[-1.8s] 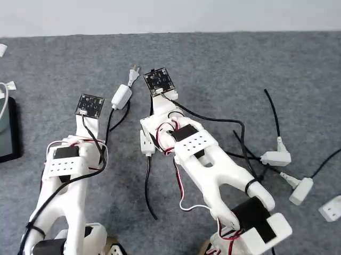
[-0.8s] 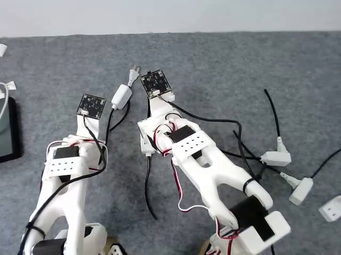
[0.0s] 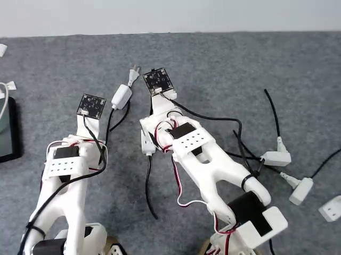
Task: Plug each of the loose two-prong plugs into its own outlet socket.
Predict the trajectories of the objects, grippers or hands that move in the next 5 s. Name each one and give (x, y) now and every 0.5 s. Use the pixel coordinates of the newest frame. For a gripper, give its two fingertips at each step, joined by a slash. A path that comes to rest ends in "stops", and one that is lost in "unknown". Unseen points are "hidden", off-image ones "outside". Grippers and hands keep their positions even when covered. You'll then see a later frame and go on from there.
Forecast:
white outlet socket with inserted plug: (149, 142) (152, 147) (152, 155) hidden hidden hidden hidden hidden hidden (291, 166) (291, 166)
left gripper: (89, 150)/(95, 151) (89, 150)/(95, 151) (89, 150)/(95, 151) (89, 150)/(95, 151) (89, 150)/(95, 151) (89, 150)/(96, 151) (89, 150)/(96, 151) (89, 150)/(97, 151) (96, 132)/(104, 134) (107, 101)/(119, 105) (105, 95)/(121, 100)
right gripper: (150, 142)/(153, 131) (153, 146)/(155, 136) (151, 154)/(152, 145) (148, 160)/(147, 150) (147, 161)/(146, 151) (173, 162)/(173, 153) (222, 165)/(224, 156) (270, 168)/(274, 159) (292, 168)/(297, 159) (291, 165)/(297, 156) (290, 165)/(297, 154)

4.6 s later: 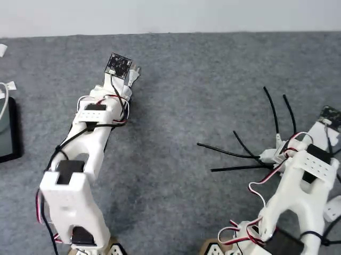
empty white outlet socket with black cord: (124, 97) hidden hidden hidden (112, 97) (107, 106) (99, 108) (94, 103) (91, 102) (90, 127) (89, 152)
left gripper: (111, 97)/(125, 101) (103, 95)/(120, 99) (99, 95)/(121, 96) (102, 97)/(124, 95) (105, 97)/(120, 97) (100, 106)/(116, 107) (92, 108)/(107, 109) (88, 103)/(103, 103) (85, 102)/(101, 103) (83, 127)/(99, 127) (82, 152)/(97, 151)
right gripper: (291, 165)/(297, 156) (290, 165)/(296, 153) (289, 164)/(296, 150) (288, 164)/(295, 149) (288, 164)/(295, 149) (283, 162)/(290, 148) (257, 159)/(262, 145) (248, 156)/(253, 143) (238, 153)/(244, 140) (201, 142)/(207, 129) (164, 131)/(170, 118)

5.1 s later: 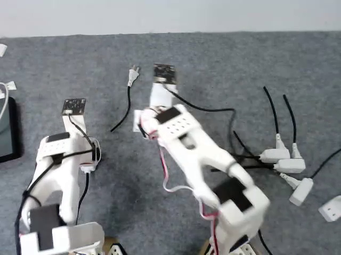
empty white outlet socket with black cord: (88, 159) (79, 161) (76, 162) (71, 166) (73, 166) (78, 164) (88, 162) (98, 161) (96, 162) (94, 163) (98, 163)
white two-prong plug with black cord: (129, 93) (129, 93) (129, 95) (129, 102) (129, 111) (129, 112) (130, 112) (131, 113) hidden hidden (143, 125)
left gripper: (82, 159)/(97, 158) (72, 161)/(87, 160) (69, 163)/(85, 161) (64, 167)/(80, 165) (66, 166)/(81, 165) (72, 164)/(88, 164) (81, 161)/(97, 162) (91, 159)/(107, 160) (89, 160)/(105, 159) (87, 161)/(104, 157) (91, 161)/(107, 160)
right gripper: (155, 129)/(160, 115) (134, 118)/(141, 105) (127, 116)/(133, 105) (127, 117)/(134, 111) (128, 123)/(134, 119) (127, 127)/(134, 124) (129, 130)/(135, 127) (133, 127)/(139, 124) (131, 128)/(137, 126) (130, 130)/(136, 127) (151, 134)/(156, 131)

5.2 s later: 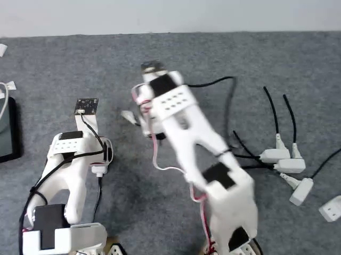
empty white outlet socket with black cord: (99, 163) (126, 165) (147, 166) stops
white two-prong plug with black cord: (143, 125) (178, 146) (208, 165) (212, 180) (213, 192) (214, 192) (214, 193) (214, 193) (214, 193) (220, 182) (227, 153)
left gripper: (92, 161)/(108, 161) (119, 162)/(135, 164) (140, 163)/(157, 165) (134, 162)/(157, 162) (122, 160)/(155, 158) (96, 157)/(137, 148) stops
right gripper: (158, 135)/(163, 132) (192, 141)/(197, 138) (220, 148)/(224, 143) (216, 149)/(224, 143) (214, 155)/(225, 148) (233, 186)/(245, 180) (240, 216)/(254, 205) (246, 215)/(255, 207) (246, 215)/(252, 209) (249, 193)/(254, 189) (240, 149)/(243, 145)

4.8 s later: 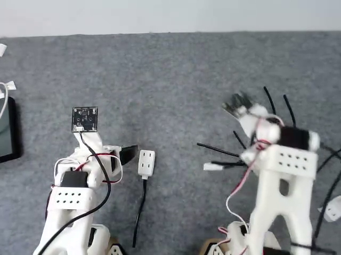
white two-prong plug with black cord: (228, 165) (227, 134) (230, 149) (233, 161) (233, 161) (232, 160) hidden hidden hidden (196, 149) (196, 149)
right gripper: (254, 163)/(257, 158) (219, 129)/(223, 125) (210, 107)/(217, 102) (214, 122)/(227, 117) (222, 163)/(238, 161) (223, 169)/(236, 170) (212, 165)/(221, 165) (193, 158)/(199, 156) (192, 156)/(198, 154) (197, 155)/(203, 154) (193, 157)/(202, 155)

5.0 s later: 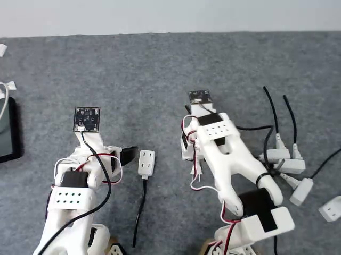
white two-prong plug with black cord: (196, 149) (196, 149) (196, 149) (196, 149) (188, 142) (175, 130) (162, 118) (145, 122) (125, 139) (126, 133) (136, 128)
left gripper: (96, 157)/(137, 149) (96, 157)/(137, 149) (96, 157)/(137, 149) (96, 157)/(137, 148) (97, 157)/(132, 150) (100, 157)/(124, 153) (103, 157)/(115, 157) (104, 159)/(112, 161) (105, 164)/(112, 166) (103, 162)/(110, 165) (91, 161)/(98, 163)
right gripper: (193, 157)/(202, 155) (191, 159)/(203, 157) (191, 161)/(206, 159) (192, 161)/(206, 160) (186, 159)/(198, 157) (177, 156)/(186, 152) (167, 153)/(174, 147) (154, 157)/(160, 150) (139, 165)/(144, 159) (136, 166)/(141, 160) (139, 162)/(145, 157)

